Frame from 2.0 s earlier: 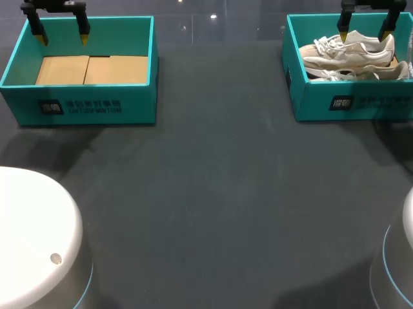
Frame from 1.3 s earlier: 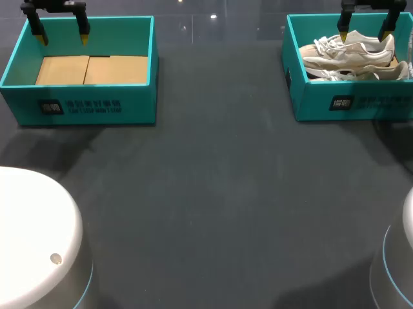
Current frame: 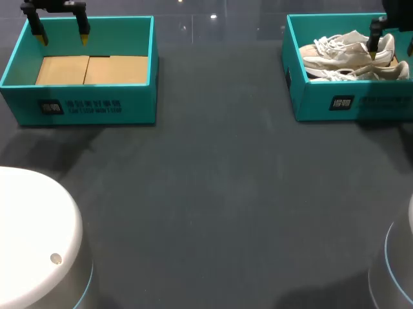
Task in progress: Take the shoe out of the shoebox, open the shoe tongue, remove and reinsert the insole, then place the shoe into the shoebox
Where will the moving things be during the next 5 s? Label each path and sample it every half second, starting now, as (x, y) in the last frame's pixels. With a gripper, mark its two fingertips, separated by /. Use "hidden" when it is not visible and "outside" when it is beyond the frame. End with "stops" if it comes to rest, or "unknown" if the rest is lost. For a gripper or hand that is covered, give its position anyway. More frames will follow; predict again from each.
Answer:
robot's right gripper: (373, 59)/(407, 56) (385, 62)/outside (390, 64)/outside (393, 68)/outside (391, 74)/outside (391, 78)/outside (391, 79)/outside (393, 81)/outside (390, 85)/(412, 82) (392, 88)/(408, 86) (398, 88)/(406, 87)

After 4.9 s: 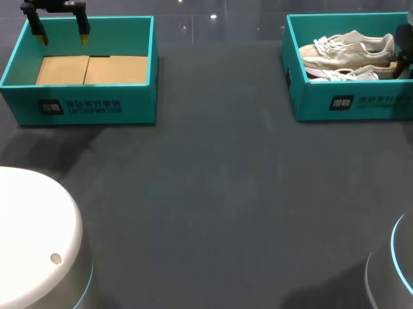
white sneaker: (357, 82) (357, 80) (359, 76) (362, 70) (365, 59) (370, 46) (374, 30) (371, 23) (359, 30) (325, 57) (310, 67)
robot's right gripper: (397, 88)/(406, 87) (398, 85)/(407, 84) (402, 82)/(409, 81) (407, 73)/(412, 73) (412, 66)/outside outside outside outside outside (387, 60)/(395, 60) (374, 69)/(382, 68)

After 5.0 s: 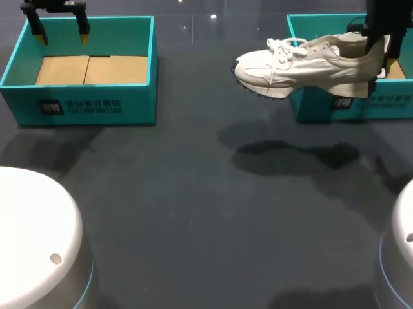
white sneaker: (310, 67) (290, 97) (271, 123) (256, 141) (245, 157) (233, 176) (225, 186) (221, 198) (219, 207) stops
robot's right gripper: (374, 69)/(382, 68) (362, 85)/(369, 85) (330, 131)/(338, 131) (325, 132)/(333, 132) (314, 146)/(322, 145) (296, 167)/(303, 167) (288, 175)/(295, 175) (283, 196)/(290, 196) (279, 202)/(286, 202) (279, 204)/(286, 204) (265, 201)/(292, 199)

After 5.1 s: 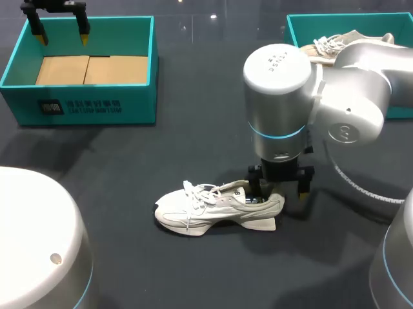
robot's right gripper: (262, 200)/(296, 197) (269, 185)/(304, 175) (290, 177)/(323, 167) (311, 173)/(333, 159) (325, 182)/(325, 163) (335, 192)/(322, 168) (333, 198)/(317, 170) (329, 208)/(314, 179) (323, 220)/(314, 189) (322, 224)/(318, 194) (334, 223)/(332, 193)

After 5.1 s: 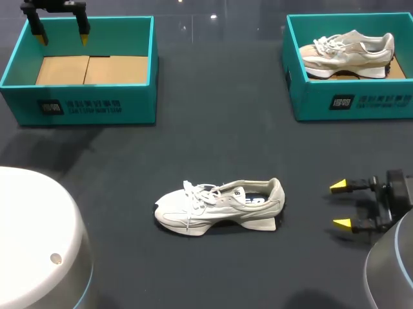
robot's right gripper: (333, 223)/(331, 193) (324, 221)/(321, 192) (307, 221)/(306, 192) (292, 218)/(291, 190) (282, 220)/(282, 190) (275, 219)/(274, 190) (267, 220)/(264, 190) (259, 223)/(256, 193) (254, 223)/(251, 194) stops

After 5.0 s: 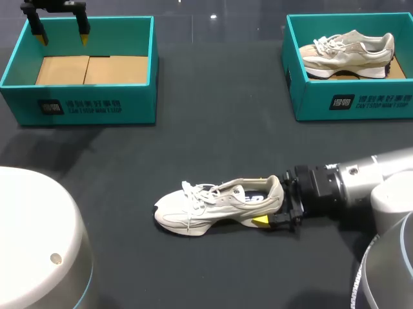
robot's left gripper: (49, 43)/(83, 43) (49, 43)/(83, 43) (62, 55)/(97, 52) (86, 85)/(123, 81) (90, 89)/(127, 84) (128, 119)/(168, 115) (155, 135)/(195, 135) (163, 150)/(203, 150) (193, 173)/(232, 174) (213, 181)/(250, 181) (220, 186)/(248, 188)

